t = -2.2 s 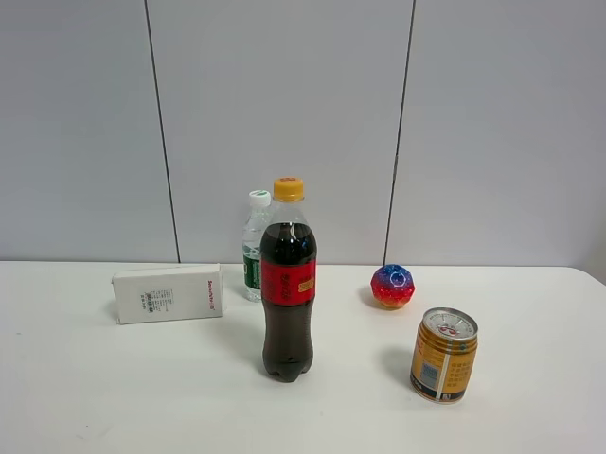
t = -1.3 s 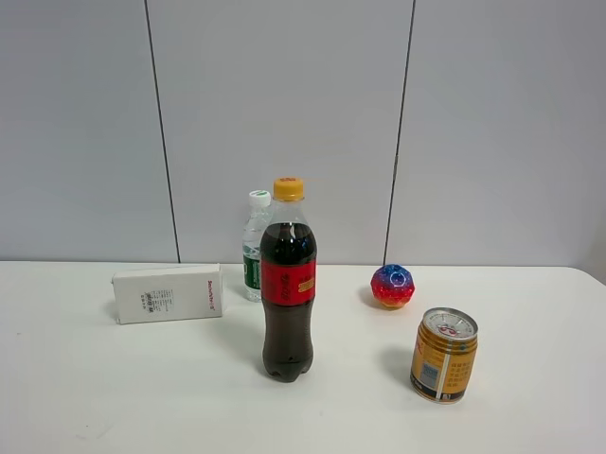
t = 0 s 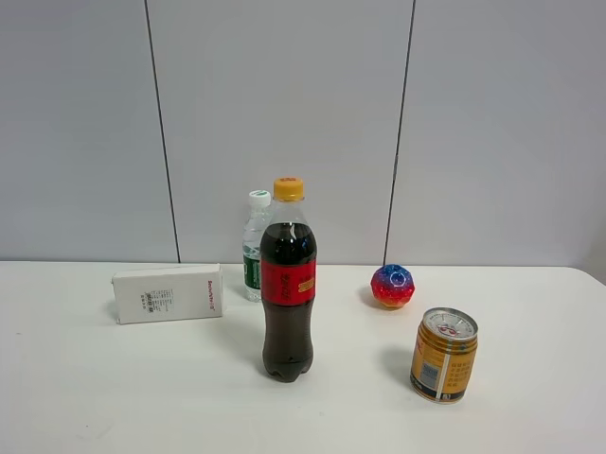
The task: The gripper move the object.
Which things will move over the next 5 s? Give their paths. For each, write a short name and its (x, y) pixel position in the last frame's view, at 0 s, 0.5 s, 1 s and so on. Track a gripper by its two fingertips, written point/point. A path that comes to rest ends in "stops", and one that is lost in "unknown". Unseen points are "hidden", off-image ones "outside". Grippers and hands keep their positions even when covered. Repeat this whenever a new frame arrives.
black robot gripper: outside outside outside outside (219, 0)/(135, 16) (448, 6)/(319, 42) (574, 73)/(419, 76) (595, 216)/(480, 220) (585, 293)/(486, 295) (549, 317)/(451, 314) (508, 334)/(421, 325)

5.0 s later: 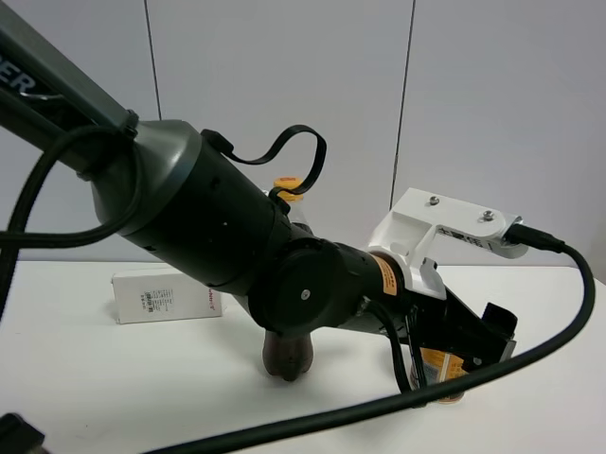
black robot gripper: (505, 336)/(419, 326) (490, 339)/(410, 328) (475, 341)/(402, 329) (478, 354)/(402, 340) (492, 344)/(415, 329) (504, 341)/(422, 326) (504, 349)/(421, 335) (500, 358)/(420, 343) (500, 356)/(421, 342) (488, 359)/(416, 345) (482, 359)/(420, 345)

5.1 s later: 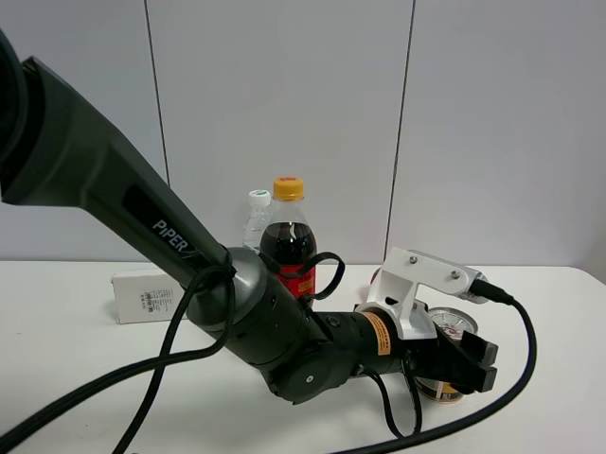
gold drink can: (445, 355) (444, 352) (467, 317) (519, 240) (459, 102) (322, 74) (175, 88) (92, 127) (120, 214) (147, 293) (157, 314)
black robot gripper: (480, 358)/(420, 345) (477, 353)/(418, 340) (502, 314)/(439, 303) (564, 221)/(486, 218) (504, 71)/(427, 71) (366, 45)/(295, 45) (218, 64)/(155, 64) (132, 108)/(75, 107) (156, 195)/(105, 191) (179, 275)/(132, 269) (189, 297)/(143, 289)

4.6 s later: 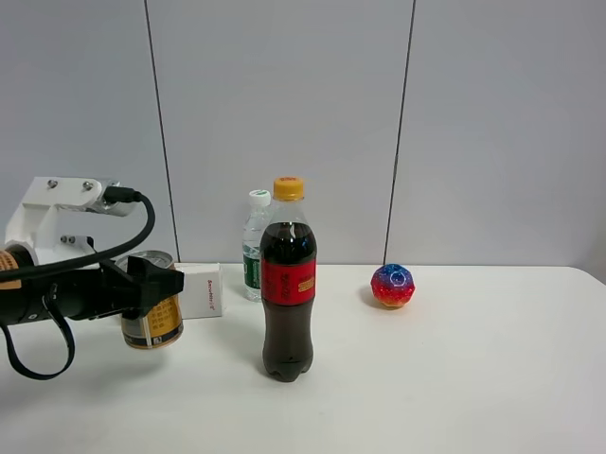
gold drink can: (150, 299) (158, 317) (167, 318) (169, 333) (172, 340) stops
black robot gripper: (182, 282)/(135, 274) (191, 300)/(144, 292) (198, 301)/(152, 294) (201, 320)/(154, 310) (204, 329)/(157, 318) (209, 319)/(159, 310) (213, 313)/(153, 301) (209, 262)/(148, 259) (174, 183)/(113, 187) (144, 131)/(85, 140) outside

